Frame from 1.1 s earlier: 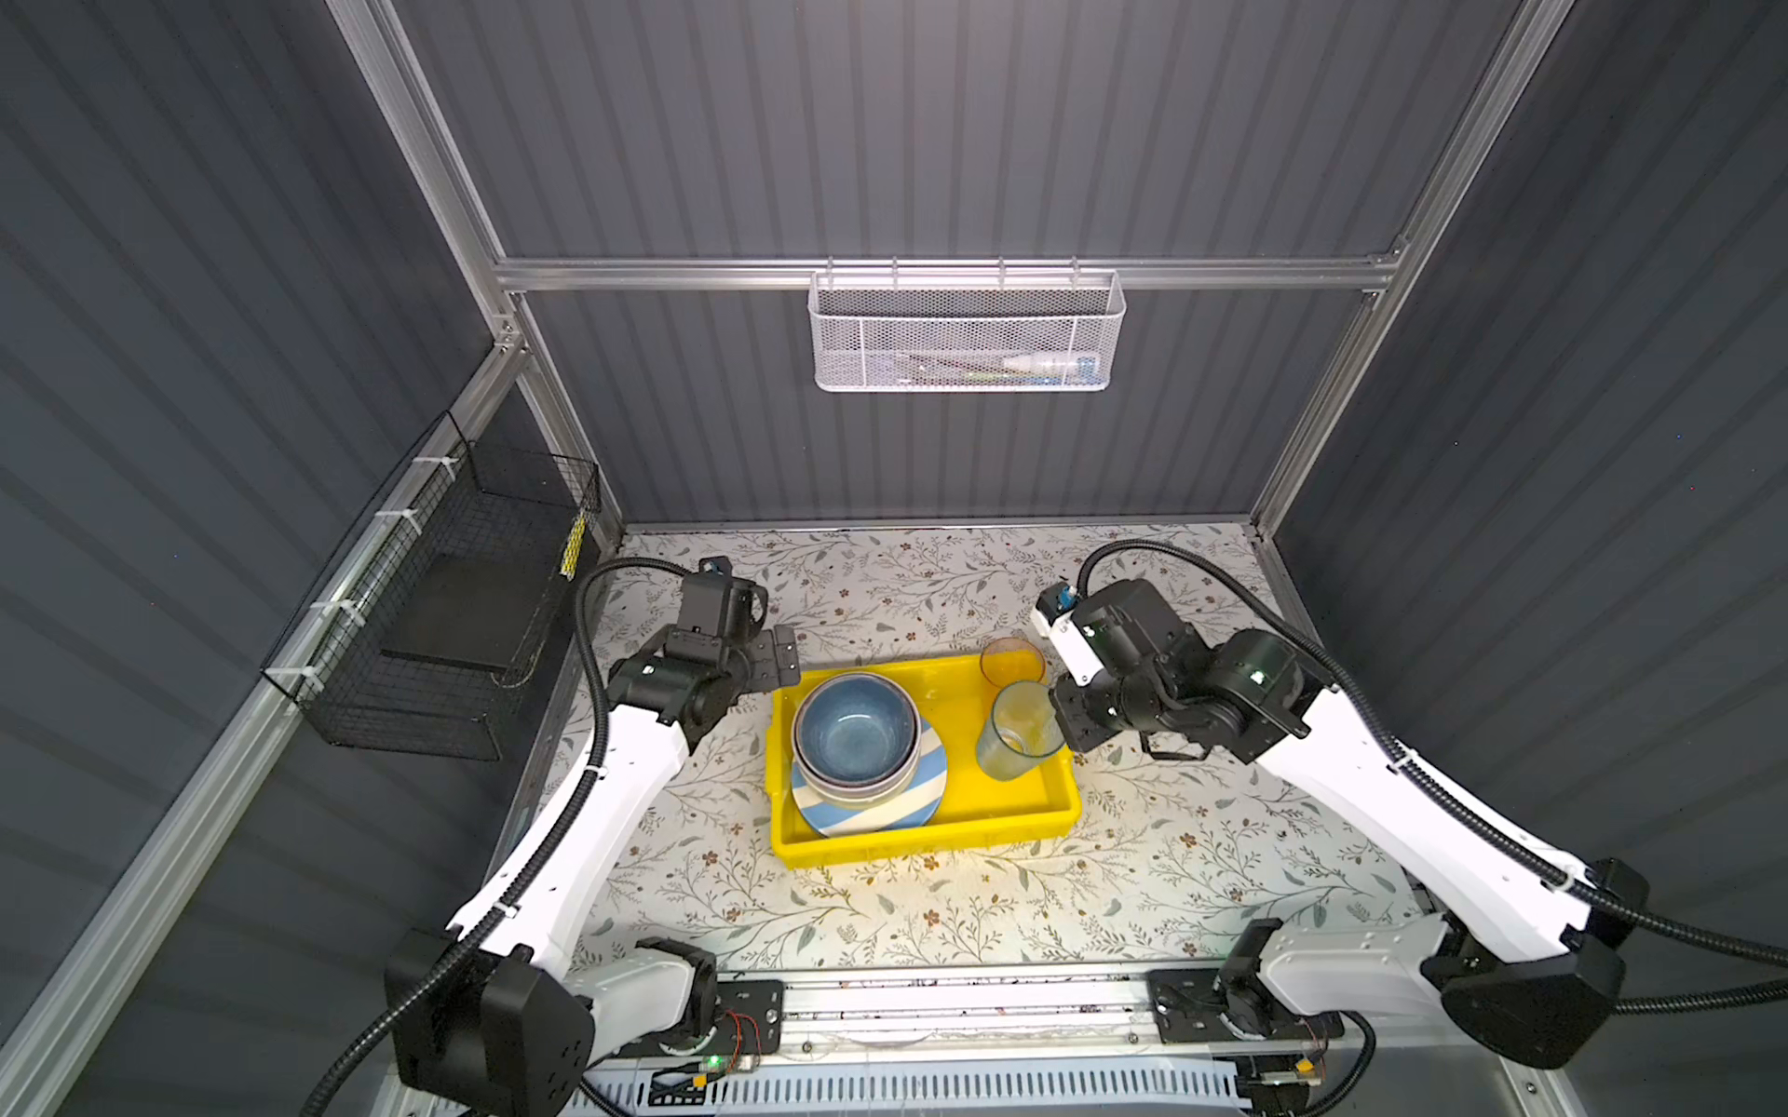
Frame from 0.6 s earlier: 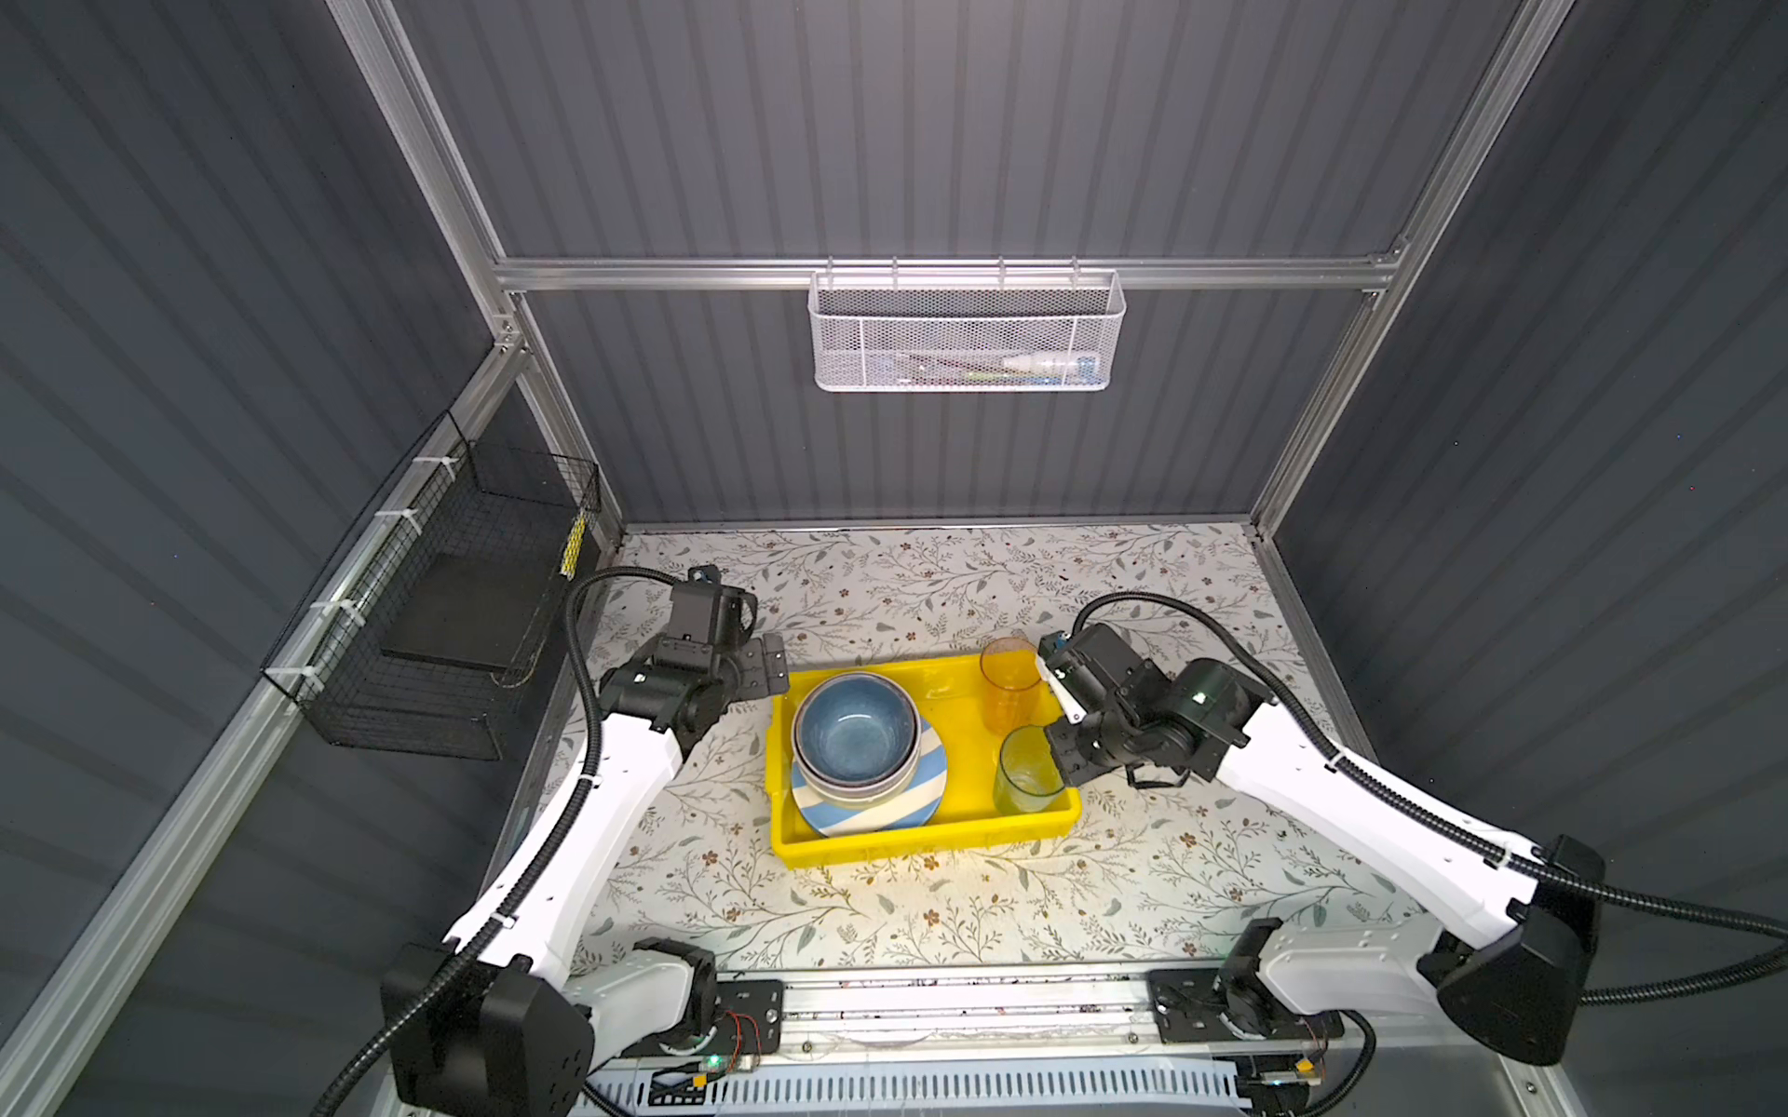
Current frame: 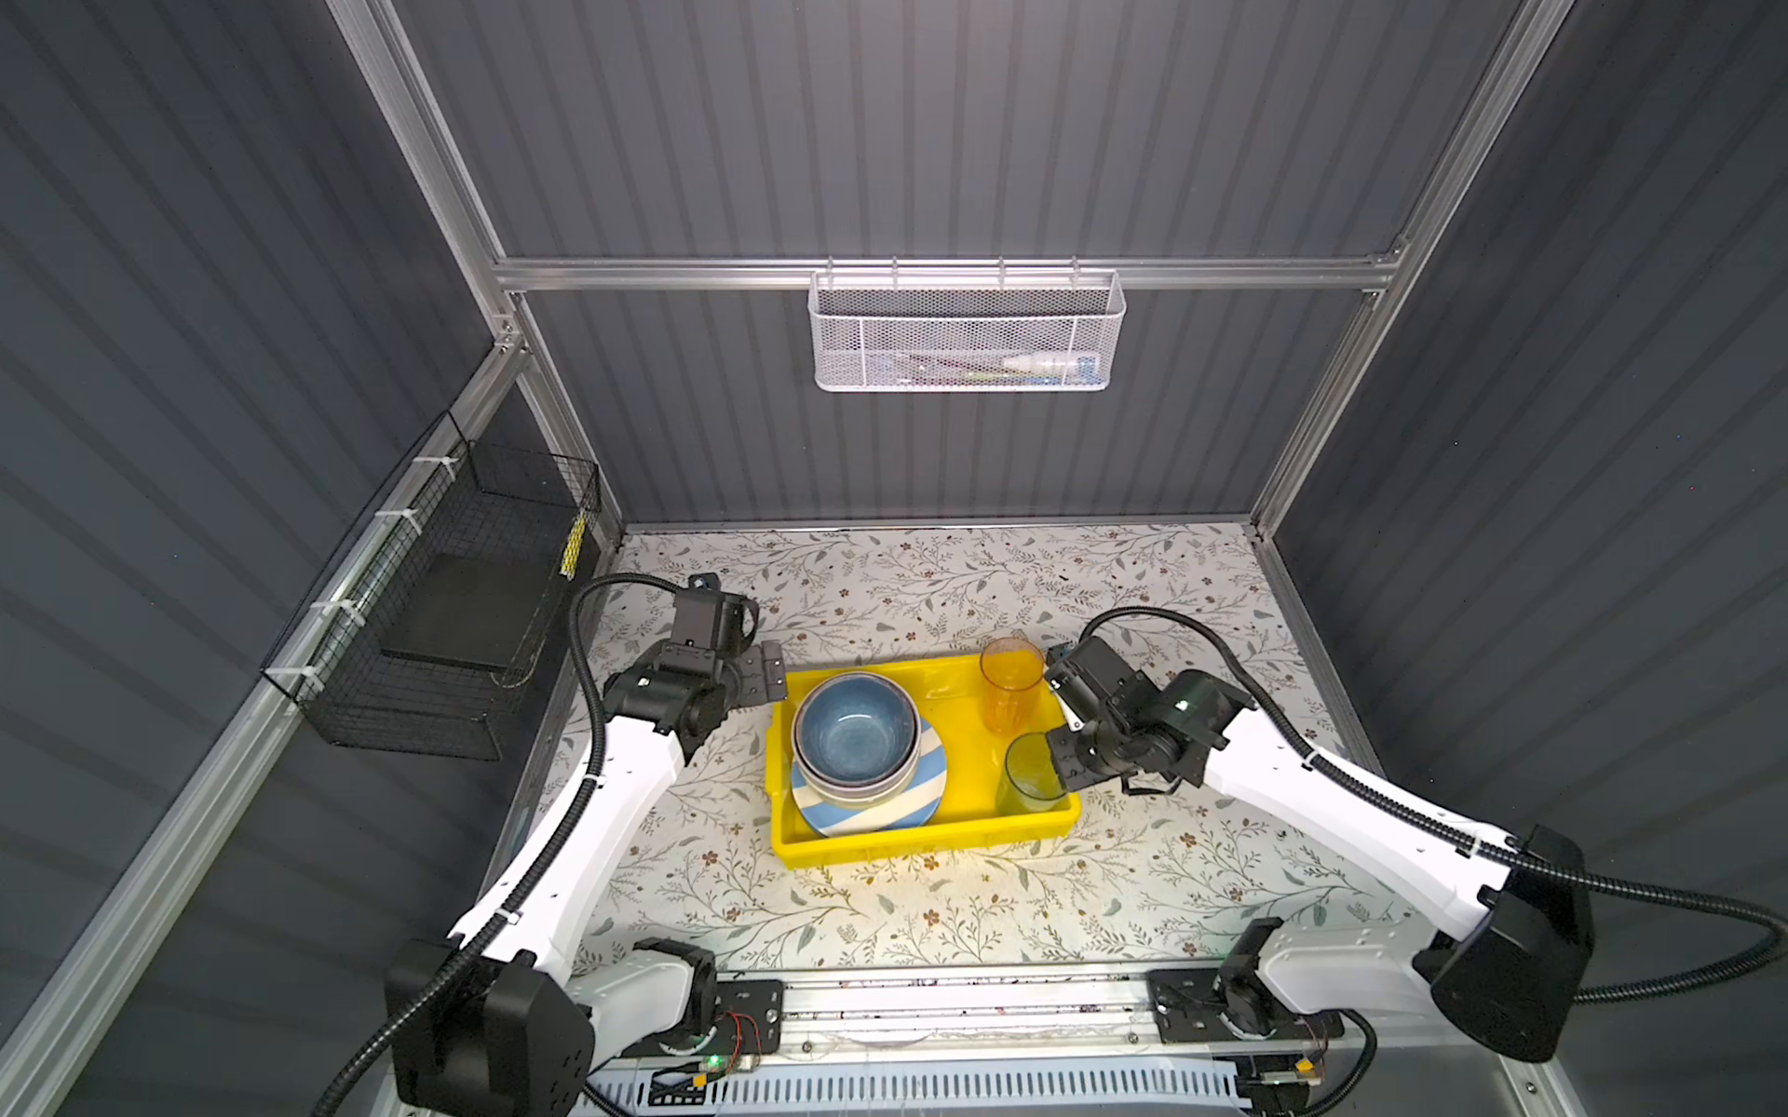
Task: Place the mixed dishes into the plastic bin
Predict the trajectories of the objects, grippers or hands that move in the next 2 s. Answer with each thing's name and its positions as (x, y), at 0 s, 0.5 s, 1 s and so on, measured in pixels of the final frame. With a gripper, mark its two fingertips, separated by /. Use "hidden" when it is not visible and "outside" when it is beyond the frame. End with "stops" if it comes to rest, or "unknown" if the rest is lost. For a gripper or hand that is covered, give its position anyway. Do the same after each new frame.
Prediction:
robot's right gripper: (1061, 755)/(1062, 754) (1061, 754)/(1062, 753) (1049, 724)/(1096, 712) (1132, 620)/(1206, 620) (1173, 663)/(1242, 675)

